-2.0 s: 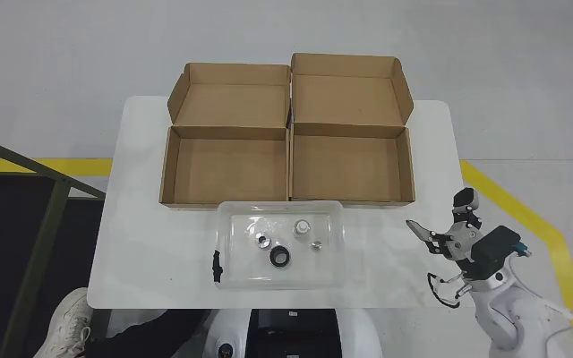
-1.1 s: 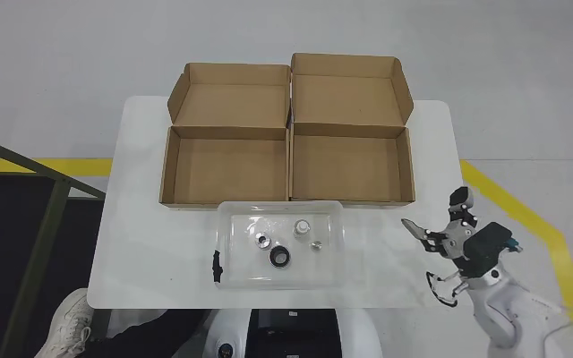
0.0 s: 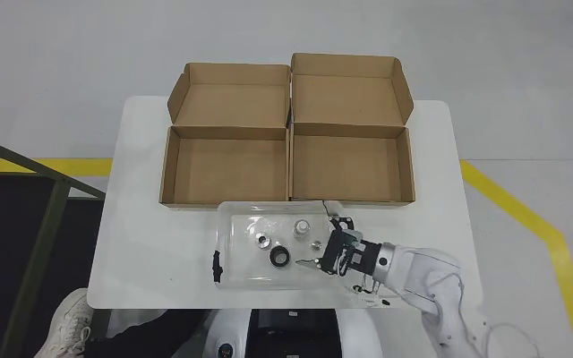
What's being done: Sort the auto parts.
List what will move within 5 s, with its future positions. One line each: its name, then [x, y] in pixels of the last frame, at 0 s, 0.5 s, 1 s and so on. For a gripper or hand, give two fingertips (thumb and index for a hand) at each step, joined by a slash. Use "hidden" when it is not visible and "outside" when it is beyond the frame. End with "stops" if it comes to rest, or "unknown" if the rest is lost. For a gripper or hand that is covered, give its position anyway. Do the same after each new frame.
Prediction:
white spray bottle: [302, 229] [302, 229] [302, 229] [302, 229] [300, 232] [292, 240] [297, 224] [337, 206] [395, 204] [400, 206] [333, 186]
robot's right gripper: [297, 265]/[320, 203] [290, 266]/[309, 207] [290, 248]/[303, 211] [292, 237]/[299, 218] [294, 237]/[300, 220] [277, 248]/[283, 227] [285, 238]/[292, 210] [329, 217]/[339, 184] [387, 224]/[398, 186] [392, 226]/[404, 188] [325, 197]/[335, 172]

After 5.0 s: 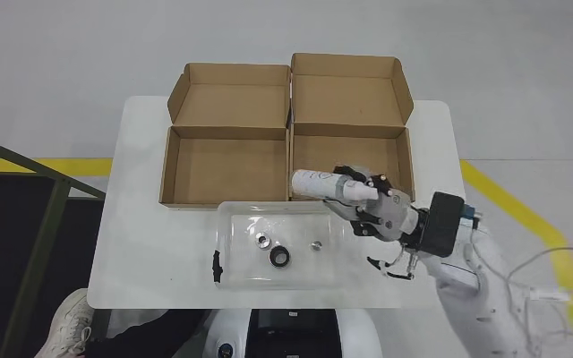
white spray bottle: [333, 186] [307, 176] [307, 175] [315, 170] stops
robot's right gripper: [325, 197]/[335, 172] [294, 181]/[304, 163] [300, 178]/[311, 165] [306, 169]/[317, 158] [306, 167]/[317, 156] [297, 177]/[325, 149] [301, 183]/[340, 140] [294, 238]/[320, 176] [302, 276]/[312, 212] [306, 270]/[314, 220] [312, 261]/[317, 225]

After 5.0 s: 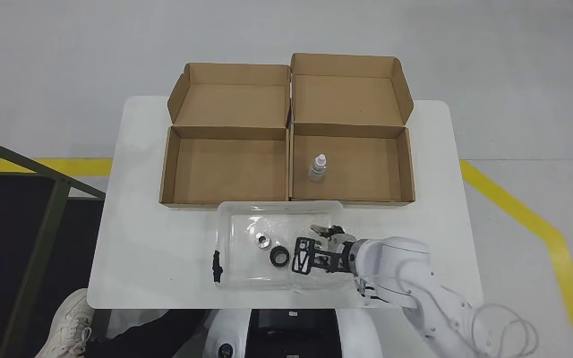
small silver-capped vial: [316, 245] [316, 245] [316, 245] [308, 234] [298, 221] [333, 199] [399, 205] [395, 200] [371, 192] [354, 184] [349, 179]
robot's right gripper: [312, 261]/[317, 225] [310, 258]/[313, 231] [311, 248]/[312, 239] [304, 242]/[305, 234] [286, 225]/[290, 214] [315, 205]/[323, 191] [396, 208]/[410, 189] [395, 223]/[408, 205] [349, 207]/[357, 191] [341, 186]/[347, 175] [337, 176]/[342, 168]

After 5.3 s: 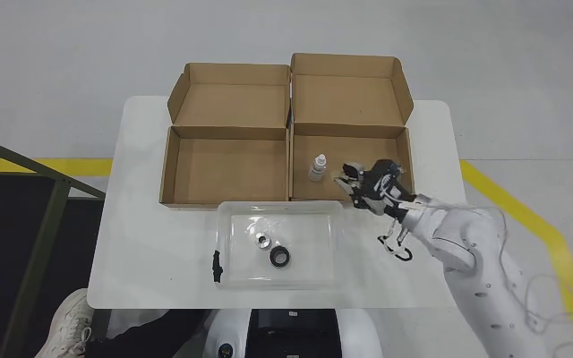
robot's right gripper: [335, 177]/[340, 170] [336, 177]/[341, 171] [337, 178]/[342, 172] [335, 180]/[344, 168] [329, 177]/[344, 158] [323, 196]/[339, 170] [294, 247]/[303, 216] [275, 267]/[279, 235] [273, 282]/[278, 230] [273, 276]/[278, 230] [273, 266]/[276, 239]

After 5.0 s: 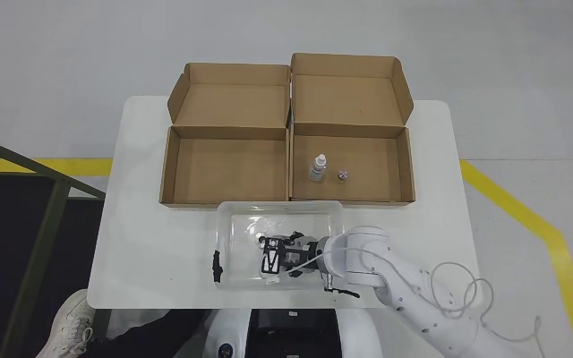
black cylindrical sleeve: hidden [277, 248] [278, 238] [278, 231] [290, 208] [305, 185] [297, 188] [275, 192] [260, 189] [245, 179] [234, 175]
robot's right gripper: [273, 266]/[276, 239] [273, 262]/[276, 234] [270, 255]/[274, 223] [269, 251]/[273, 213] [280, 228]/[287, 185] [294, 206]/[304, 158] [287, 208]/[296, 164] [263, 208]/[273, 174] [250, 203]/[259, 175] [236, 191]/[245, 166] [225, 187]/[235, 164]

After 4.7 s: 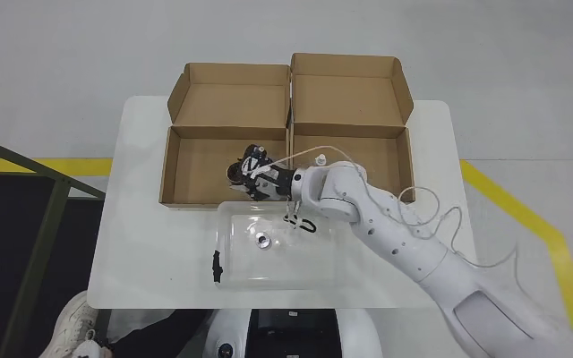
silver metal bushing: [263, 241] [263, 241] [263, 241] [263, 241] hidden hidden hidden hidden hidden hidden [252, 243]
human hand: [72, 356]/[107, 349] [75, 349]/[110, 338] [82, 347]/[117, 337] outside outside outside outside outside outside outside outside
robot's right gripper: [231, 187]/[241, 163] [223, 186]/[233, 163] [227, 184]/[237, 163] [219, 193]/[238, 141] [232, 242]/[246, 177] [252, 276]/[259, 212] [255, 267]/[260, 211] [257, 259]/[261, 219] [257, 252]/[259, 229] [251, 249]/[253, 232] [245, 252]/[247, 232]

